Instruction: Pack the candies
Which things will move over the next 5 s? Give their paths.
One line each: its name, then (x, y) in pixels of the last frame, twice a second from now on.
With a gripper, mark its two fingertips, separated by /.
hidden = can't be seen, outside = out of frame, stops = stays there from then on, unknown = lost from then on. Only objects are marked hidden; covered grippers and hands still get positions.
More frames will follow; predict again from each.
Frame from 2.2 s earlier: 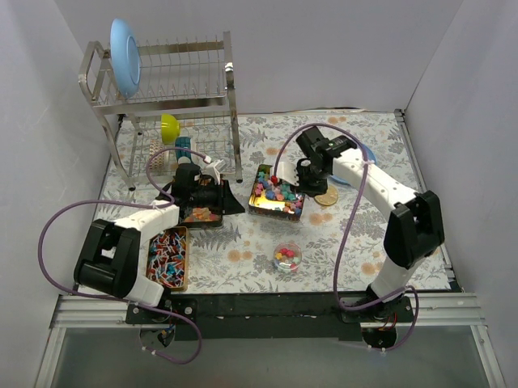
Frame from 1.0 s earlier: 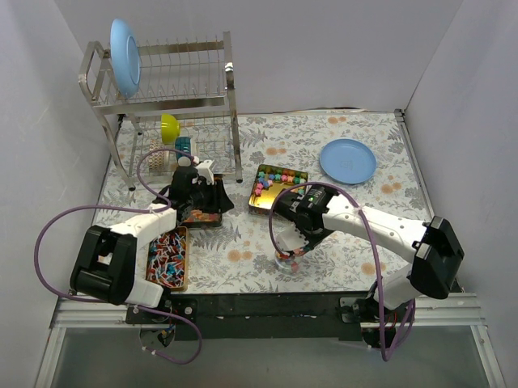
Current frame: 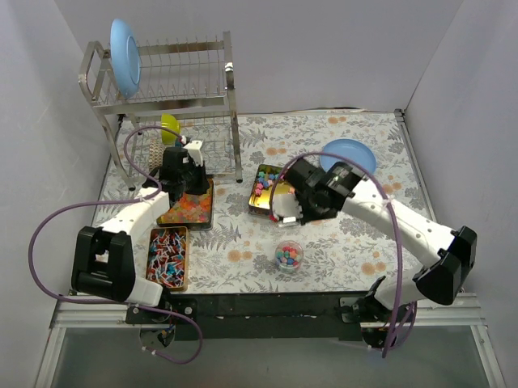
tin of star candies: (278, 192) (278, 192) (278, 192) (284, 192) (299, 192) (309, 191) stops
tin of orange gummies: (186, 203) (195, 204) (210, 206) (229, 207) (246, 207) (258, 209) stops
metal scoop: (293, 219) (296, 184) (297, 185) (300, 183) (304, 182) (304, 186) (292, 190) (275, 185) (272, 193) (266, 198) (260, 202)
round gold lid: hidden (326, 196) (326, 196) (328, 195) (336, 194) (346, 194) (346, 194) (346, 194) hidden hidden hidden
robot's left gripper: (209, 186)/(210, 186) (211, 208)/(212, 208) (234, 212)/(235, 213) (254, 210)/(255, 211) (281, 212)/(282, 212) (264, 195)/(265, 195) (267, 189)/(268, 190) (263, 185)/(264, 185) (226, 216)/(227, 216) (232, 235)/(233, 235) (238, 233)/(239, 233)
robot's right gripper: (326, 211)/(325, 208) (327, 191)/(327, 188) (327, 191)/(327, 188) (330, 188)/(331, 185) (337, 186)/(338, 183) (337, 192)/(338, 188) (307, 186)/(307, 183) (296, 180)/(296, 176) (290, 176)/(289, 173) (298, 164)/(295, 162) (289, 171)/(286, 169)

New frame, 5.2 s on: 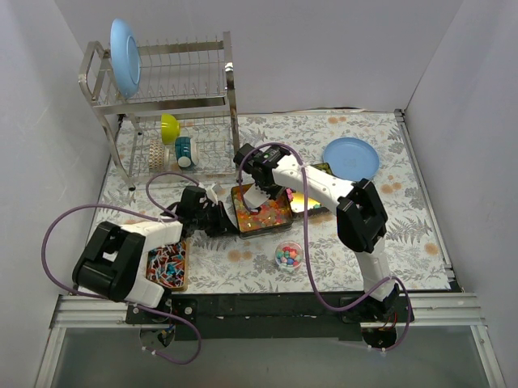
metal scoop: (258, 204) (258, 204) (259, 205) (262, 213) (255, 218) (258, 219) (265, 218) (269, 215) (270, 208) (271, 198) (281, 198)
robot's left gripper: (238, 232)/(239, 232) (234, 243)/(235, 243) (245, 248)/(246, 248) (247, 245)/(248, 245) (250, 241)/(251, 241) (246, 239)/(246, 238) (243, 233)/(244, 233) (243, 226)/(243, 226) (242, 207)/(243, 207) (237, 193)/(238, 193) (229, 190)/(232, 189)
robot's right gripper: (287, 173)/(284, 172) (286, 175)/(284, 173) (287, 176)/(285, 175) (284, 187)/(282, 185) (273, 201)/(271, 199) (276, 208)/(274, 206) (281, 217)/(280, 215) (282, 213)/(281, 211) (287, 212)/(286, 209) (289, 203)/(289, 201) (308, 192)/(308, 189)

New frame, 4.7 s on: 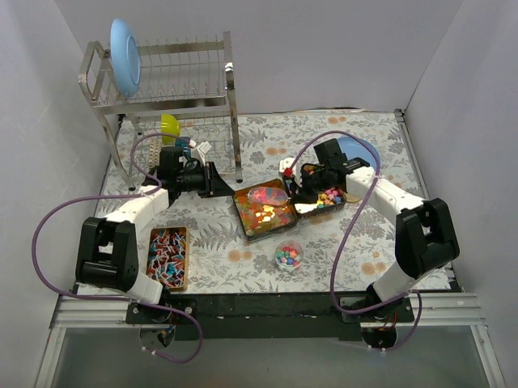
tin of lollipops: (168, 259) (168, 259) (168, 259) (168, 259) (168, 259) (168, 259) (168, 259) (167, 258) (165, 255) (167, 247) (198, 233)
metal scoop: (272, 196) (285, 206) (297, 227) (308, 247) (302, 246) (300, 243) (297, 240) (295, 236) (295, 233) (297, 217) (307, 182)
robot's left gripper: (233, 193)/(235, 192) (227, 186)/(230, 186) (224, 185)/(227, 184) (221, 188)/(224, 187) (204, 183)/(211, 183) (187, 219)/(195, 220) (183, 225)/(190, 226) (182, 241)/(189, 243) (187, 241)/(189, 242) (190, 240)/(191, 241) (219, 241)/(220, 243)
robot's right gripper: (290, 201)/(290, 199) (320, 202)/(320, 199) (333, 227)/(331, 224) (331, 235)/(329, 233) (329, 229)/(328, 226) (331, 227)/(329, 224) (327, 220)/(325, 216) (324, 220)/(322, 217) (324, 219)/(322, 216) (324, 207)/(323, 204) (333, 183)/(334, 180)

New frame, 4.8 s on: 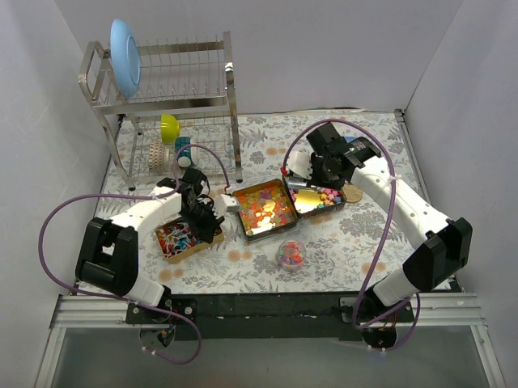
tin of star candies: (314, 191) (321, 189) (330, 185) (330, 185) (330, 185) (330, 185) (330, 185) (331, 185) stops
tin of orange gummies: (265, 210) (275, 209) (285, 207) stops
tin of lollipops: (189, 235) (217, 230) (231, 226) stops
metal scoop: (303, 183) (313, 179) (311, 180) (278, 191) (260, 196) (250, 202) (248, 218) (242, 223) (237, 226) stops
round gold lid: (351, 192) (358, 190) (367, 187) hidden hidden hidden (367, 187) stops
blue plate: (352, 158) (357, 156) (365, 153) stops
robot's left gripper: (211, 241)/(212, 242) (237, 240)/(237, 241) (249, 230)/(250, 236) (242, 199)/(242, 200) (249, 195)/(250, 195) (197, 180)/(198, 179) (192, 229)/(192, 228) (200, 237)/(201, 237) (205, 241)/(205, 241) (205, 240)/(206, 239) (205, 237)/(206, 236)
robot's right gripper: (330, 184)/(331, 181) (337, 182)/(338, 178) (338, 182)/(339, 179) (312, 190)/(312, 187) (272, 186)/(271, 182) (269, 192)/(268, 189) (269, 200)/(267, 197) (259, 203)/(257, 201) (262, 209)/(261, 206) (253, 215)/(251, 212) (260, 218)/(259, 215)

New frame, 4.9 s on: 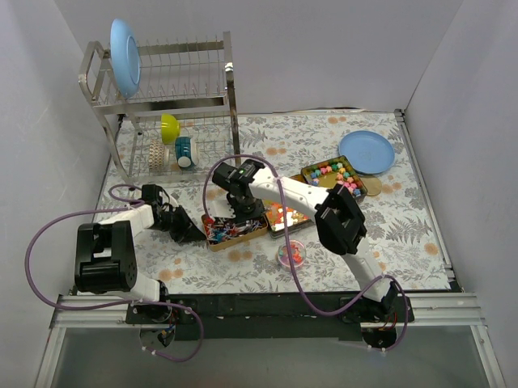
metal scoop: (232, 225) (240, 221) (267, 215) (286, 226) (303, 242) (316, 221) (360, 190) (397, 186) (398, 203) (397, 210) (399, 209)
robot's left gripper: (206, 237)/(206, 237) (204, 229)/(204, 228) (202, 218)/(205, 215) (201, 214)/(205, 211) (200, 211)/(204, 208) (198, 211)/(202, 207) (212, 195)/(218, 194) (235, 177)/(240, 179) (243, 165)/(247, 167) (236, 187)/(241, 190) (231, 190)/(238, 196)
robot's right gripper: (258, 219)/(258, 216) (263, 220)/(262, 217) (284, 210)/(284, 207) (331, 224)/(330, 221) (336, 222)/(334, 219) (339, 217)/(337, 214) (385, 192)/(387, 190) (402, 205)/(405, 205) (403, 223)/(406, 223) (397, 220)/(410, 219) (382, 183)/(406, 178)

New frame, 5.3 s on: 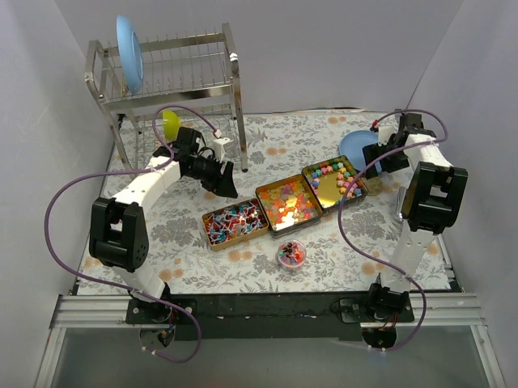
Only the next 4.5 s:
tin of lollipops: (235, 225) (233, 225) (228, 225) (226, 226) stops
round gold lid: (371, 185) (369, 185) (366, 186) (365, 188) (366, 189) (367, 189) (368, 189) (369, 189) (369, 189) (376, 166)
robot's right gripper: (368, 178)/(390, 171) (360, 186)/(381, 180) (355, 188)/(376, 181) (360, 190)/(382, 185) (369, 191)/(392, 185) (370, 194)/(390, 187) (360, 196)/(377, 185) (361, 194)/(377, 180) (362, 195)/(377, 182) (365, 176)/(383, 161)

